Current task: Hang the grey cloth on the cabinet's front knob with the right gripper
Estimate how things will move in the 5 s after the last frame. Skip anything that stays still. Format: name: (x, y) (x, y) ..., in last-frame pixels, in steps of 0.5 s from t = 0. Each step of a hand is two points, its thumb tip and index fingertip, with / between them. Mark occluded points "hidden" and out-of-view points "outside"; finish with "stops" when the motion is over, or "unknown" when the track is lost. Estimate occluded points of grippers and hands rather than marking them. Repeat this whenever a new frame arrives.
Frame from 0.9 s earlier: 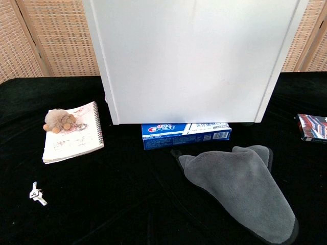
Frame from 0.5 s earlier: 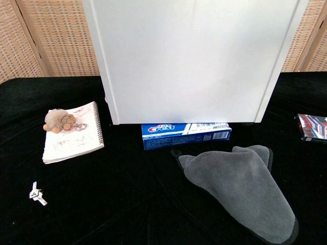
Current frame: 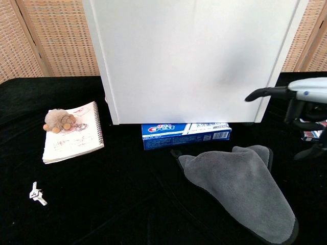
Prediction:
grey cloth: (244, 187) (244, 187) (244, 187) (247, 189) (251, 190) (242, 183) (226, 154) (213, 103) (198, 89) (185, 87) (189, 93)
right robot hand: (295, 158)/(246, 100) (236, 170)/(197, 127) (219, 185)/(189, 150) (223, 189)/(199, 159) (231, 186)/(217, 162) (223, 171)/(218, 154) (222, 127)/(224, 107) (223, 69)/(235, 49) (209, 51)/(223, 31) (194, 47)/(205, 29) (195, 56)/(205, 37)

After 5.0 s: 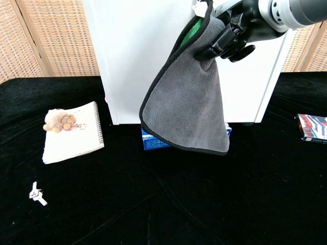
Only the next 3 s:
grey cloth: (189, 93) (189, 92) (195, 95) (186, 104) (191, 107) (188, 107) (186, 107)
right robot hand: (195, 56)/(205, 37) (196, 54)/(205, 35) (202, 58)/(212, 39) (205, 71)/(202, 46) (232, 75)/(219, 50) (287, 85)/(263, 67) (326, 84)/(314, 65)

